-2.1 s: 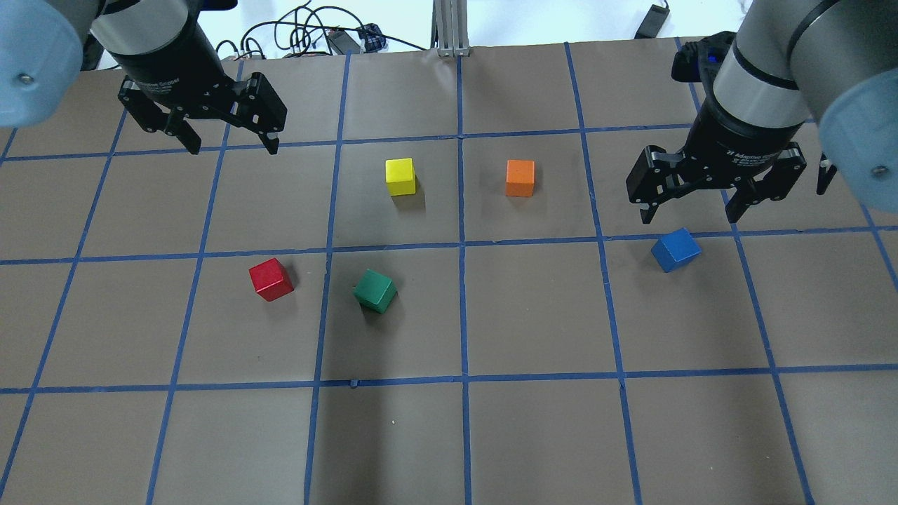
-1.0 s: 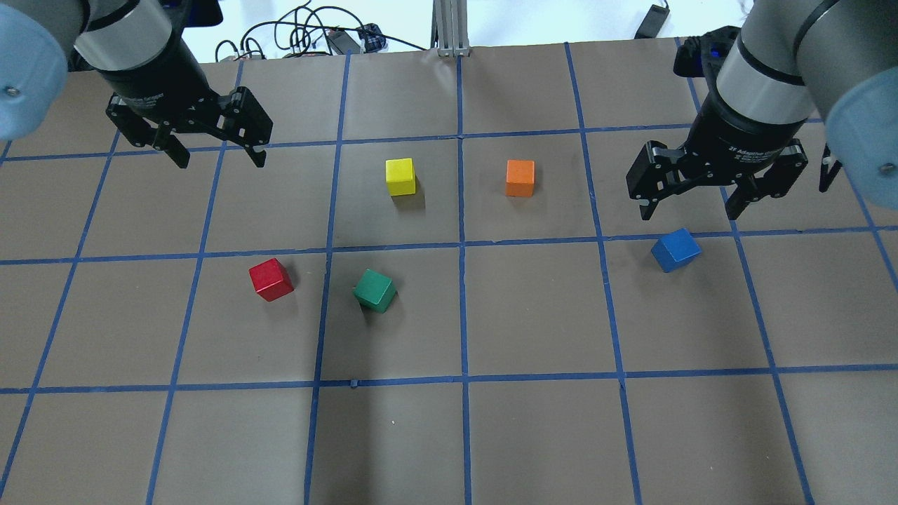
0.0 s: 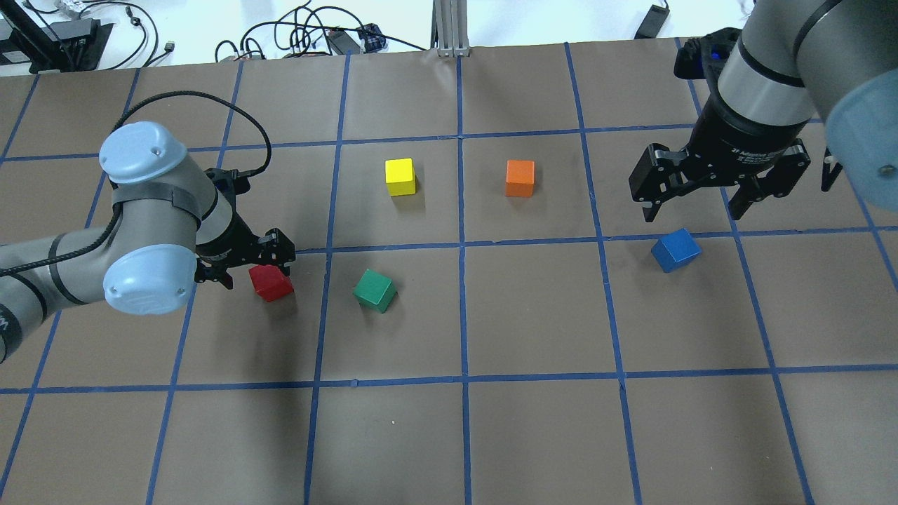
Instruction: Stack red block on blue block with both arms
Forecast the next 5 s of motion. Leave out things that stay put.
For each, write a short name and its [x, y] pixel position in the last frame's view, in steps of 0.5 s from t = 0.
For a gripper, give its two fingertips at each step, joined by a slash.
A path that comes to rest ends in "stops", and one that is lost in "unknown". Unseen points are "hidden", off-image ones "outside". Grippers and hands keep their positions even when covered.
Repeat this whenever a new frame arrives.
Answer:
red block: [271, 279] [271, 280] [265, 260] [328, 243] [408, 227] [448, 226] [457, 234] stops
robot's left gripper: [233, 283]/[285, 271] [248, 298]/[295, 286] [254, 276]/[283, 270] [318, 230]/[349, 230] [406, 222]/[436, 222] [438, 241]/[467, 241] [417, 227]/[467, 226] [305, 188]/[362, 188] [231, 179]/[298, 177] [212, 166]/[284, 164] [213, 165]/[284, 162]
robot's right gripper: [650, 215]/[729, 213] [651, 213]/[730, 210] [653, 210]/[732, 207] [656, 205]/[736, 202] [658, 210]/[740, 207] [658, 211]/[739, 208] [657, 221]/[737, 218] [659, 219]/[738, 217] [681, 215]/[762, 217] [676, 208]/[754, 213] [611, 182]/[680, 192]

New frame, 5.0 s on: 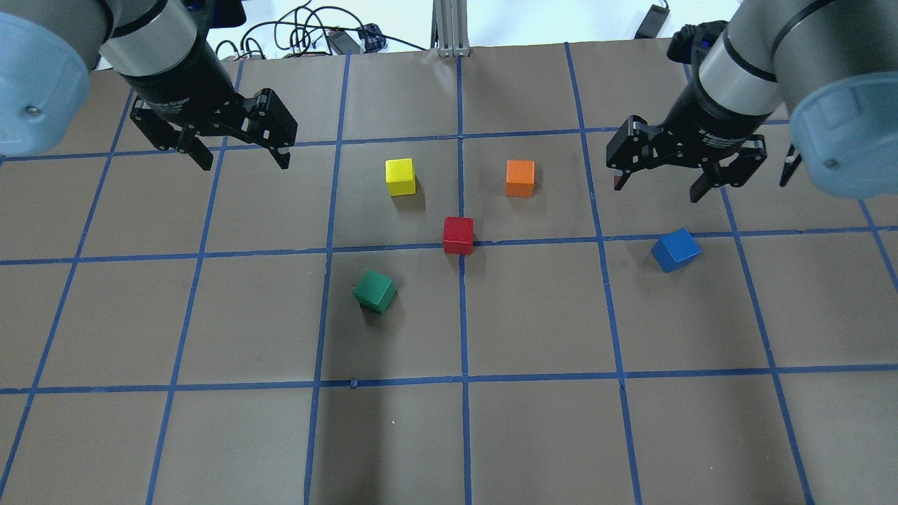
red block: [457, 234] [457, 234] [457, 234] [457, 234] [457, 234] [457, 234] [459, 232] [517, 202] [618, 176] [669, 199] [699, 219]
robot's right gripper: [619, 184]/[689, 195] [531, 188]/[591, 192] [481, 210]/[536, 213] [438, 215]/[490, 221] [432, 226]/[482, 231] [436, 238]/[483, 242] [447, 238]/[475, 241] [490, 200]/[522, 204] [617, 174]/[653, 175] [691, 191]/[725, 187] [685, 228]/[714, 222]

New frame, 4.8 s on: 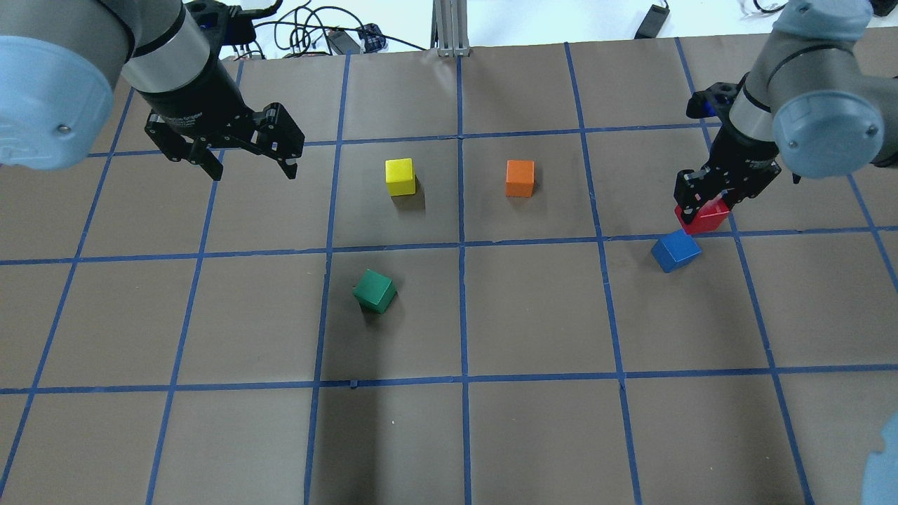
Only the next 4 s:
red block: [702, 213] [694, 230] [689, 236] stops
robot's right gripper: [689, 217]/[720, 212] [681, 235]/[710, 228] [678, 242]/[707, 235] [677, 242]/[711, 234] [681, 228]/[734, 216] [712, 197]/[781, 189] [646, 195]/[723, 194] [612, 204]/[688, 201] [614, 204]/[691, 201]

